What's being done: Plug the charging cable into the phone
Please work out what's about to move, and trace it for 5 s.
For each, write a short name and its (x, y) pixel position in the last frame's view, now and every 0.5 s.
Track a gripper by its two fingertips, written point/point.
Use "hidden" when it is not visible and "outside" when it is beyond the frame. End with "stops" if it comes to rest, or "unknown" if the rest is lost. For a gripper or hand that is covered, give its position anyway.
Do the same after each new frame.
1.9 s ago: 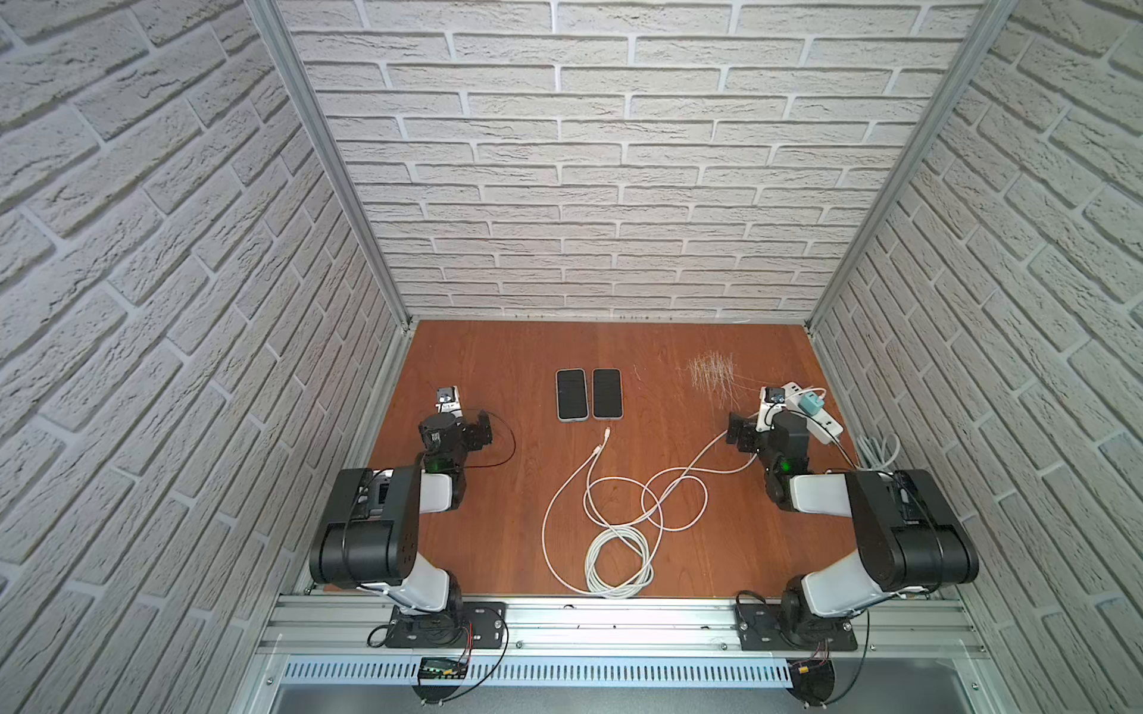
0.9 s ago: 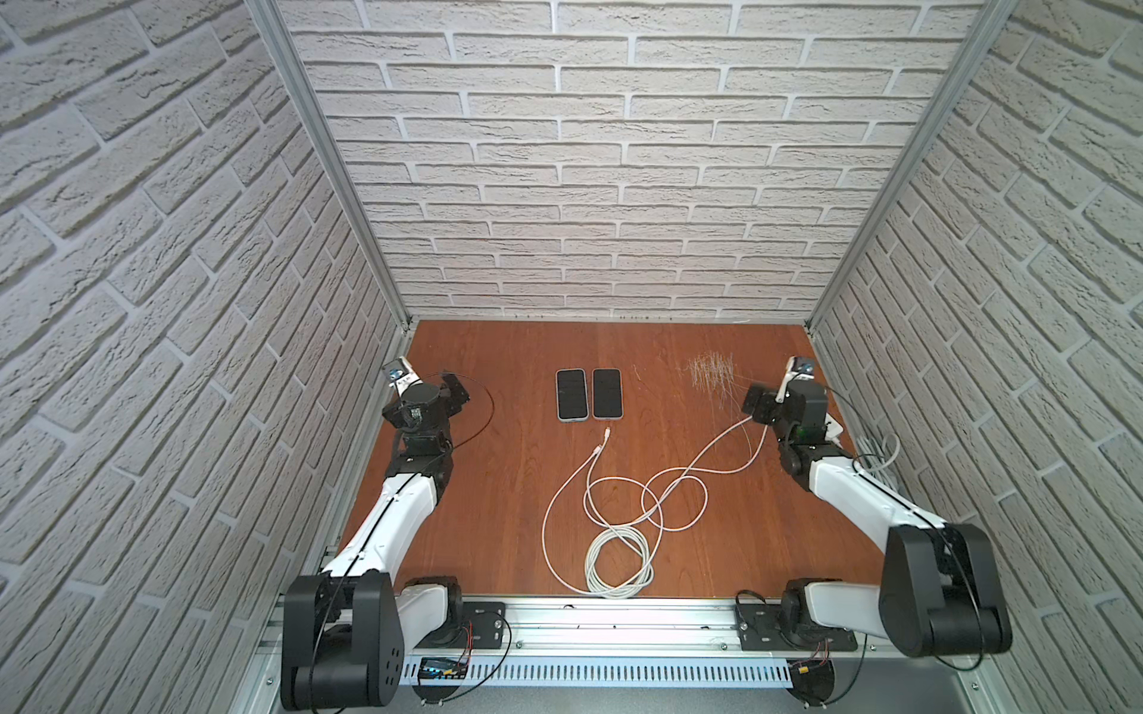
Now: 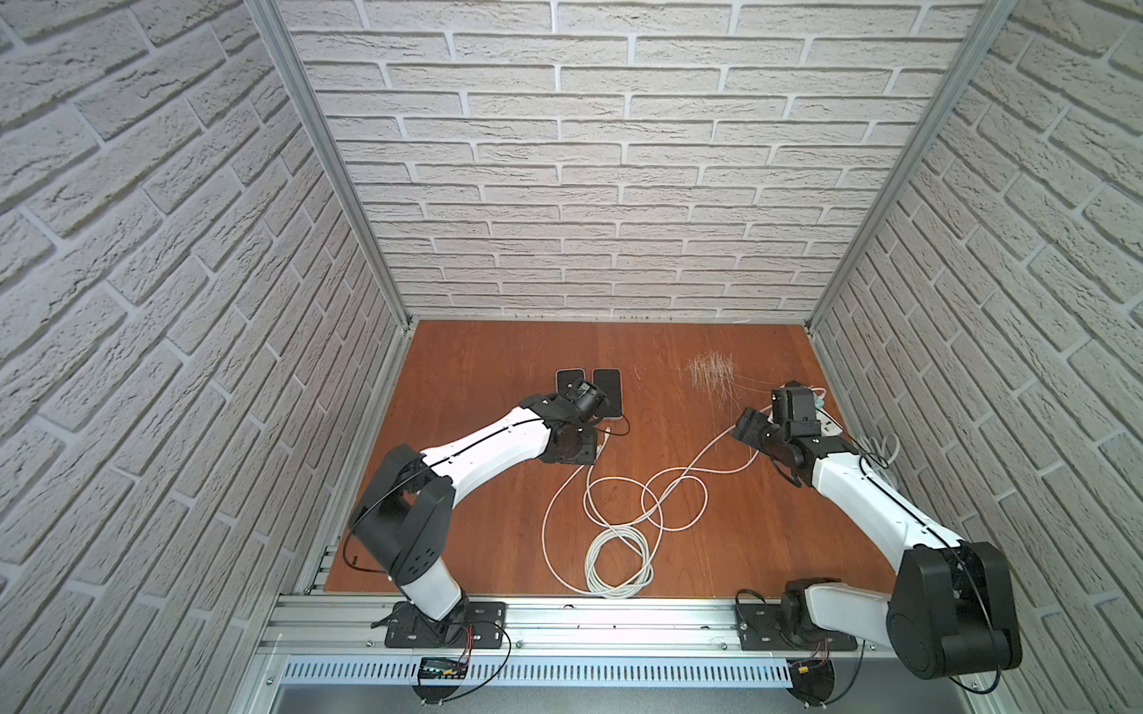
left gripper: (571, 461)/(591, 461) (595, 434)/(618, 435) (597, 439)/(617, 441) (601, 441)/(612, 442) stops
right gripper: (745, 411)/(736, 434) (740, 411)/(729, 434) (738, 412)/(727, 436) (738, 412)/(727, 436) (736, 412)/(727, 436) (707, 412)/(711, 437) (654, 424)/(670, 452) (629, 417)/(648, 444) (619, 414)/(639, 438) stops

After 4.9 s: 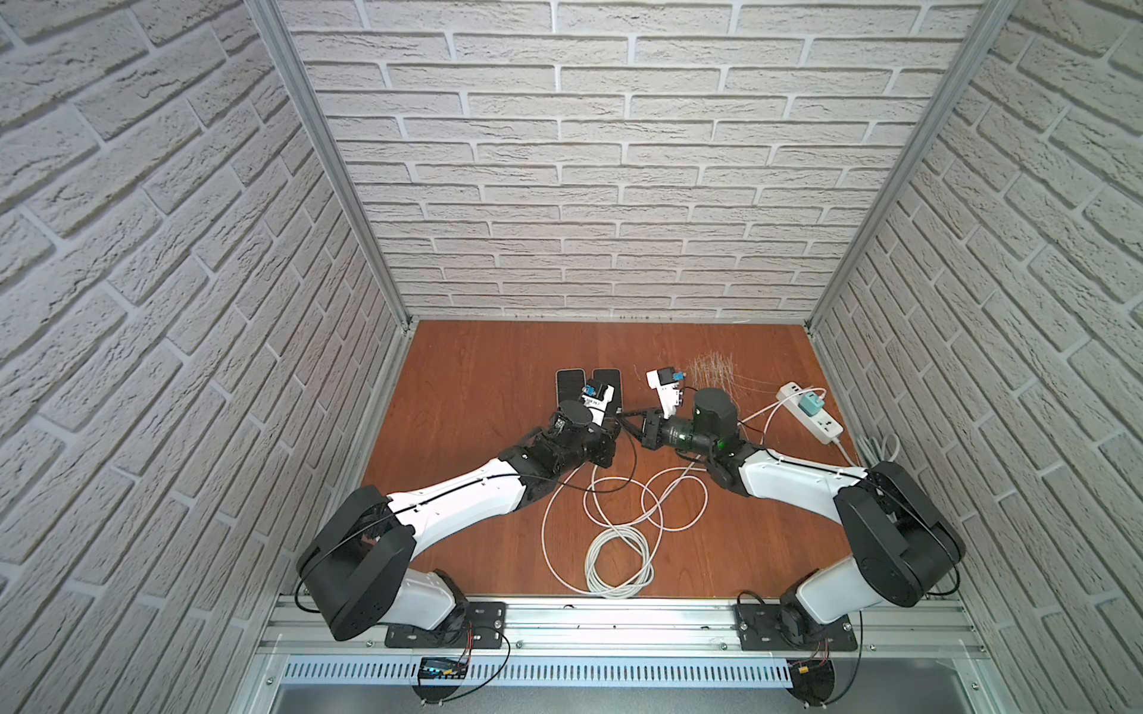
left gripper: (602, 446)/(609, 448) (606, 444)/(613, 445) (607, 442)/(614, 444) (607, 441)/(614, 443) (607, 441)/(614, 443) (607, 441)/(614, 443) (607, 441)/(614, 443) (607, 441)/(614, 443) (604, 441)/(623, 446) (577, 398)/(599, 397) (593, 386)/(623, 386)
right gripper: (616, 416)/(634, 434) (617, 412)/(630, 427) (616, 413)/(627, 425) (614, 416)/(623, 425) (614, 416)/(622, 424) (614, 414)/(621, 422) (614, 411)/(620, 419) (614, 411)/(620, 416) (617, 412)/(621, 417) (646, 419)/(646, 425) (650, 419)/(648, 427)

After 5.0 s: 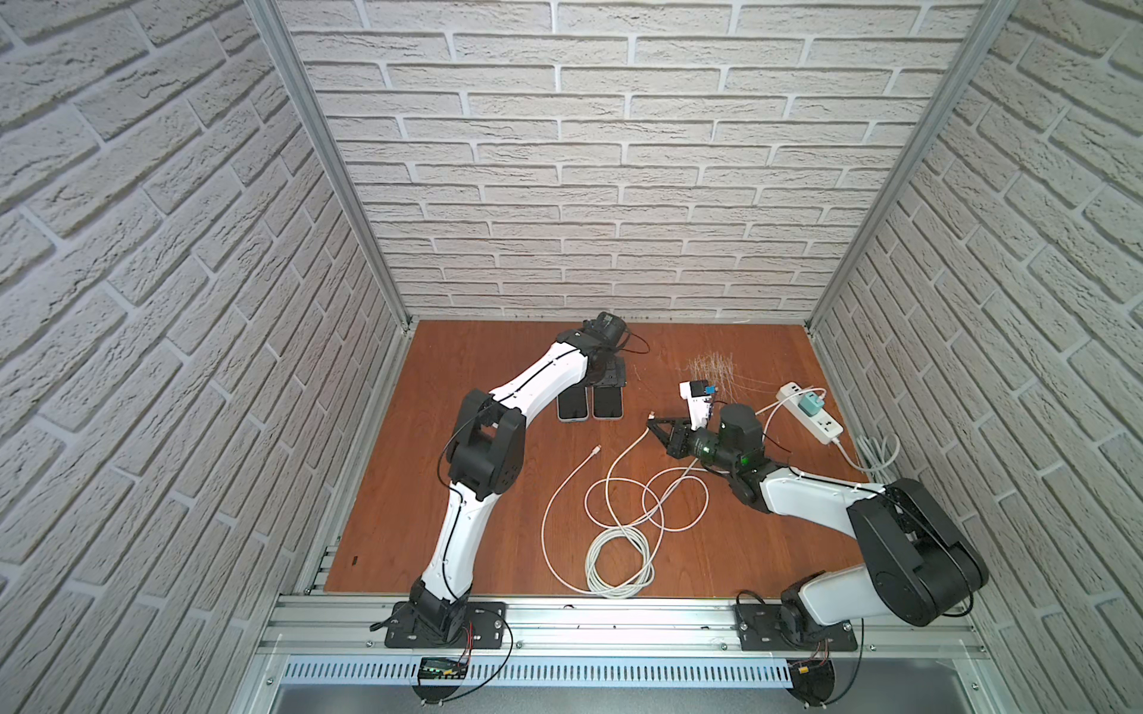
black smartphone: (607, 393) (607, 393) (607, 393) (607, 393) (611, 401) (615, 419) (616, 423) (615, 422) (613, 388) (621, 365) (623, 371)
left gripper: (593, 386)/(623, 386) (594, 388)/(627, 389) (595, 390)/(630, 391) (596, 392)/(630, 394) (598, 400)/(630, 402) (600, 414)/(633, 416) (600, 418)/(634, 419) (599, 418)/(633, 419) (597, 387)/(632, 386) (605, 368)/(641, 366) (607, 373)/(643, 371)

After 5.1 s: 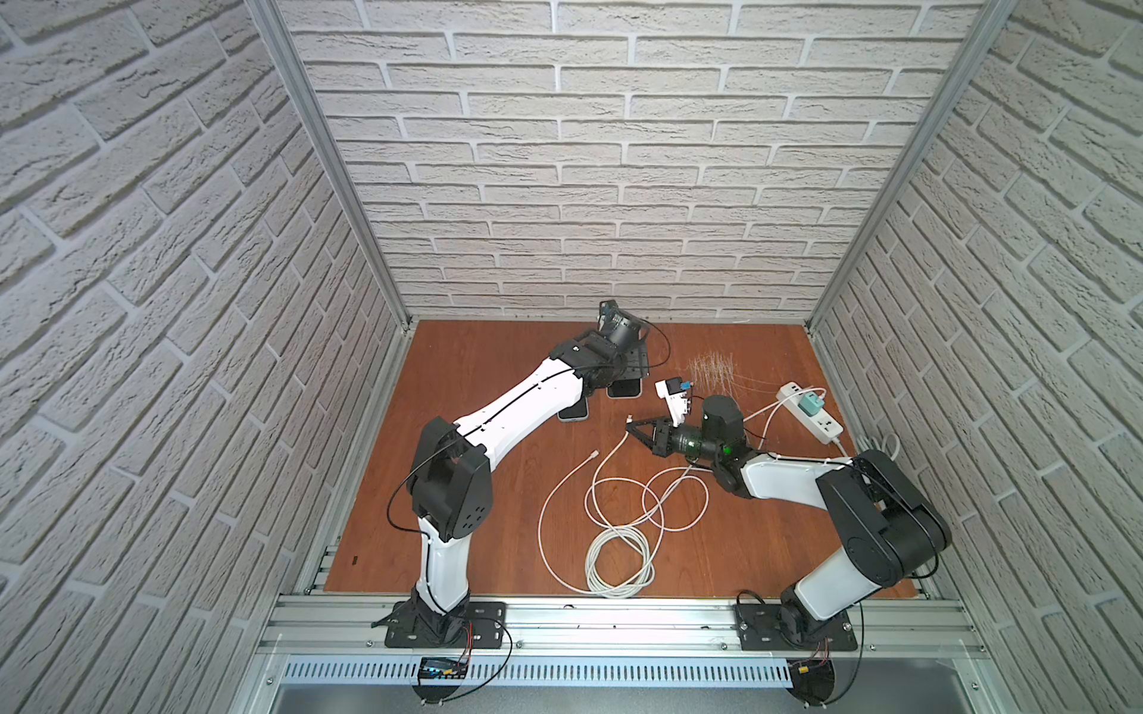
black smartphone: (623, 371) (625, 379) (631, 383) (632, 384) (634, 386) (634, 386) (634, 386) (634, 386) (636, 389) (636, 401) (636, 400)
left gripper: (607, 373)/(643, 371) (609, 381)/(643, 380) (613, 383)/(649, 385) (614, 384)/(650, 386) (616, 387)/(652, 389) (616, 387)/(652, 389) (616, 387)/(652, 389) (616, 387)/(652, 389) (618, 391)/(654, 392) (618, 401)/(652, 404) (620, 400)/(654, 404)

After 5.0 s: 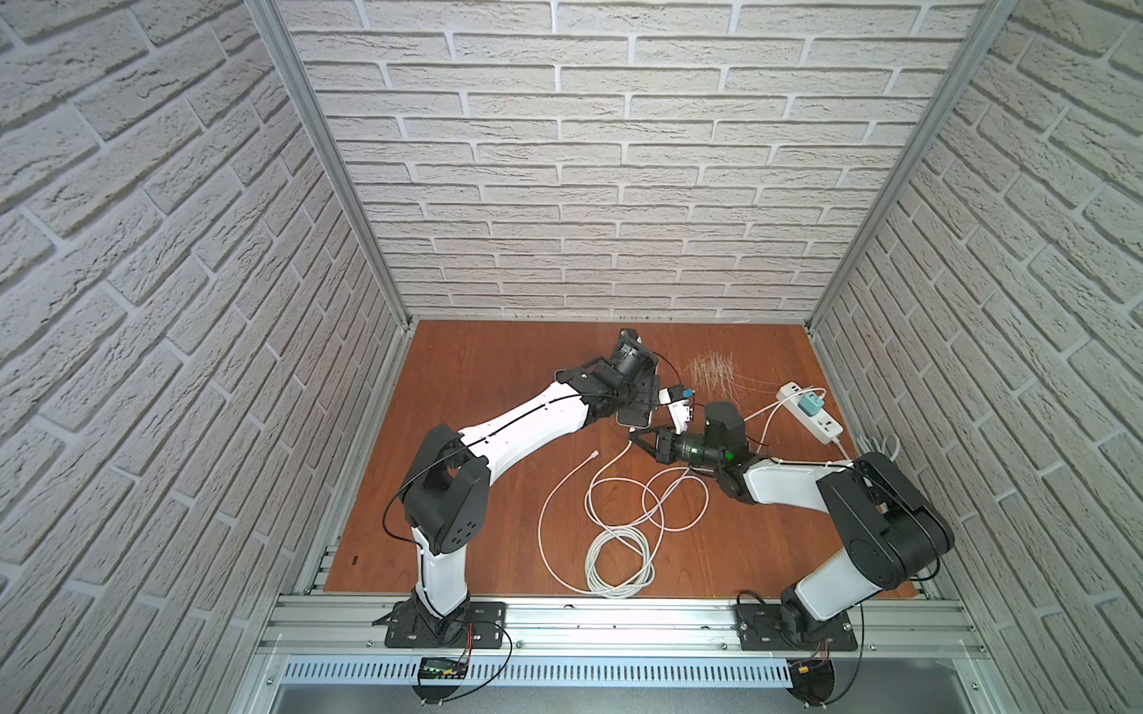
left gripper: (620, 400)/(654, 403) (623, 407)/(657, 411) (623, 407)/(659, 411) (620, 406)/(656, 408) (621, 406)/(657, 408) (623, 407)/(659, 409) (625, 407)/(660, 409) (624, 405)/(660, 405) (601, 397)/(638, 397) (600, 389)/(634, 393) (629, 394)/(659, 408)
right gripper: (630, 432)/(630, 439) (634, 437)/(632, 444) (634, 437)/(633, 444) (636, 436)/(634, 443) (636, 437)/(635, 444) (637, 439)/(637, 446) (639, 439)/(638, 446) (639, 437)/(639, 444) (638, 422)/(641, 434) (650, 423)/(658, 438) (670, 448)/(681, 467)

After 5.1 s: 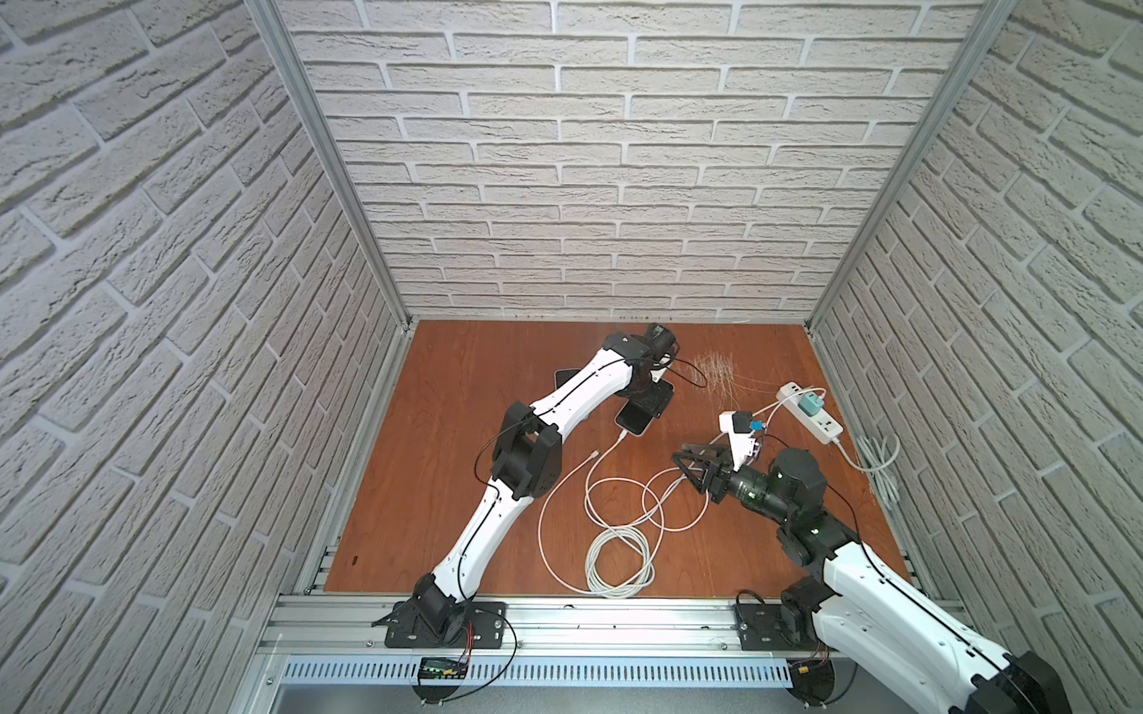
black smartphone: (645, 409) (657, 432) stops
left gripper: (634, 394)/(663, 411) (655, 414)/(673, 437) (657, 420)/(676, 445) (639, 402)/(663, 422) (602, 388)/(631, 400) (562, 458)/(585, 465) (574, 464)/(590, 467) (575, 461)/(582, 465) (568, 459)/(575, 462) stops
right gripper: (673, 452)/(684, 471) (675, 452)/(686, 473) (675, 452)/(686, 473) (675, 452)/(686, 473) (674, 453)/(686, 474) (672, 457)/(686, 480) (672, 457)/(686, 480) (672, 457)/(686, 480) (672, 452)/(686, 477) (651, 433)/(668, 460) (602, 411)/(627, 437)

